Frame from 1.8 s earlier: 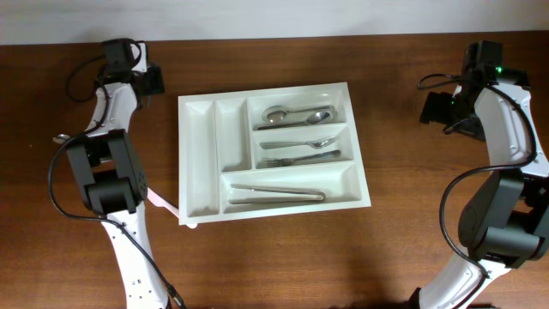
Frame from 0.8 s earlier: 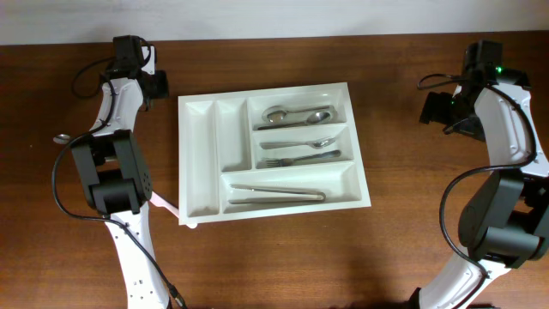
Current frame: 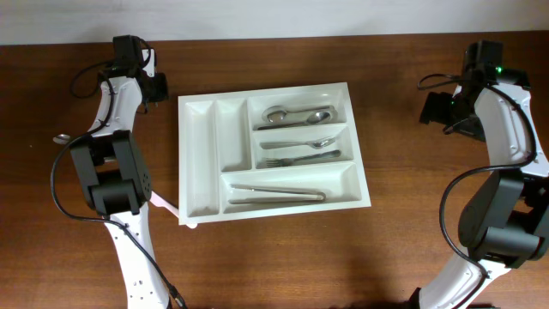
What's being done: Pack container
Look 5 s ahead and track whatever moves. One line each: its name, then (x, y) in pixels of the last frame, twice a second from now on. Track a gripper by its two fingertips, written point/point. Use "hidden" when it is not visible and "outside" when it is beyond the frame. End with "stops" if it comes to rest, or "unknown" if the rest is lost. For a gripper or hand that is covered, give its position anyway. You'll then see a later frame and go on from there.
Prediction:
small metal teaspoon: (154, 88) (154, 90) (154, 95) (154, 106) (154, 123) (154, 124) (154, 124) (154, 124) (153, 123) (152, 121) (150, 115)
robot's left gripper: (153, 95)/(159, 94) (155, 98)/(157, 98) (155, 106)/(156, 105) (155, 119)/(157, 119) (156, 137)/(156, 137) (150, 136)/(158, 135) (146, 118)/(161, 116) (148, 110)/(159, 108) (149, 109)/(158, 108) (149, 107)/(158, 106) (148, 104)/(157, 103)

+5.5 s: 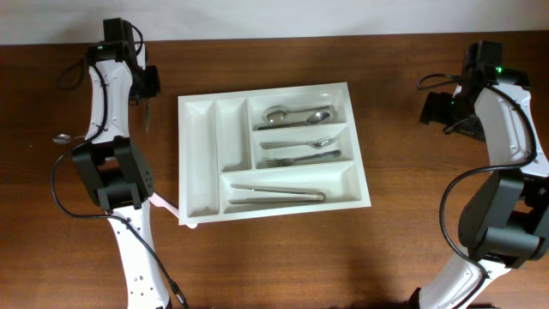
small metal teaspoon: (148, 110) (160, 106) (186, 118) (200, 126) (203, 132) (202, 136) stops
robot's left gripper: (143, 93)/(152, 91) (161, 87)/(170, 86) (190, 102)/(200, 102) (201, 112)/(210, 112) (196, 111)/(210, 110) (187, 97)/(208, 96) (95, 102)/(117, 91) (41, 132)/(62, 116) (51, 148)/(69, 131) (58, 142)/(72, 129) (69, 135)/(77, 126)

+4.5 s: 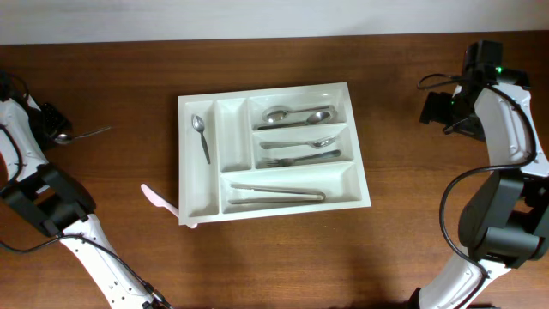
small metal teaspoon: (81, 136) (91, 132) (94, 130) (97, 129) (104, 106) (135, 87) (173, 107) (182, 112) (210, 125) (210, 133) (209, 139)
robot's left gripper: (58, 142)/(72, 129) (69, 135)/(77, 126) (74, 130)/(75, 130) (78, 125)/(78, 125) (79, 92)/(79, 92) (129, 72)/(129, 72) (175, 85)/(175, 85) (183, 83)/(183, 83) (214, 98)/(214, 98) (206, 97)/(211, 102) (201, 94)/(211, 104)

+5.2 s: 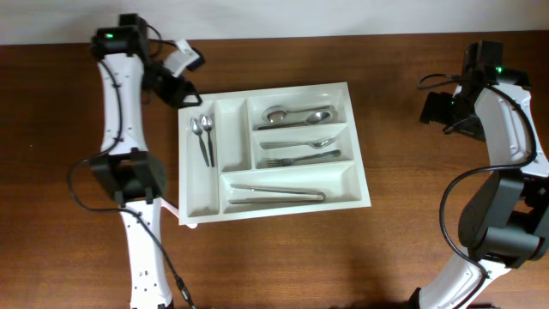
robot's left gripper: (188, 90)/(199, 100) (86, 65)/(125, 73) (75, 82)/(121, 84) (106, 112)/(145, 105) (129, 98)/(167, 90) (103, 138)/(139, 112) (125, 159)/(156, 135) (131, 167)/(162, 144) (141, 160)/(172, 138) (135, 170)/(164, 144) (141, 196)/(167, 169)

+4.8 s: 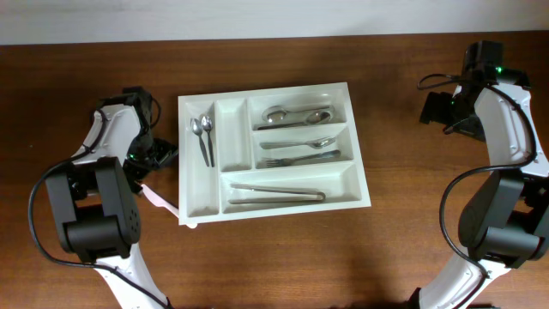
pink plastic knife: (168, 206) (168, 206) (168, 206) (168, 206) (168, 206) (168, 206) (172, 204) (173, 203) (172, 200) (170, 195) (148, 183)
robot's left gripper: (139, 195)/(166, 168) (145, 207)/(170, 179) (142, 205)/(171, 178) (144, 205)/(171, 179) (148, 203)/(171, 180) (150, 204)/(172, 182) (153, 200)/(168, 185) (154, 198)/(160, 191) (154, 197)/(159, 191) (144, 188)/(149, 183) (124, 176)/(128, 171)

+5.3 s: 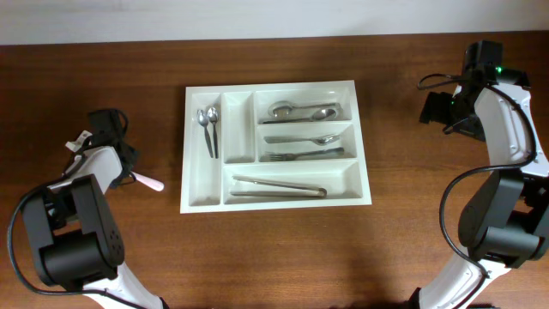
pink plastic knife: (136, 176) (135, 175) (135, 175) (135, 175) (135, 175) (135, 175) (135, 175) (133, 171) (125, 151) (118, 130) (155, 115)
robot's left gripper: (110, 176)/(117, 167) (98, 188)/(120, 160) (115, 195)/(139, 169) (135, 198)/(152, 178) (155, 191)/(172, 175) (156, 191)/(167, 180) (156, 190)/(162, 184) (150, 183)/(156, 179) (138, 167)/(144, 163) (139, 128)/(146, 125) (198, 122)/(205, 121)

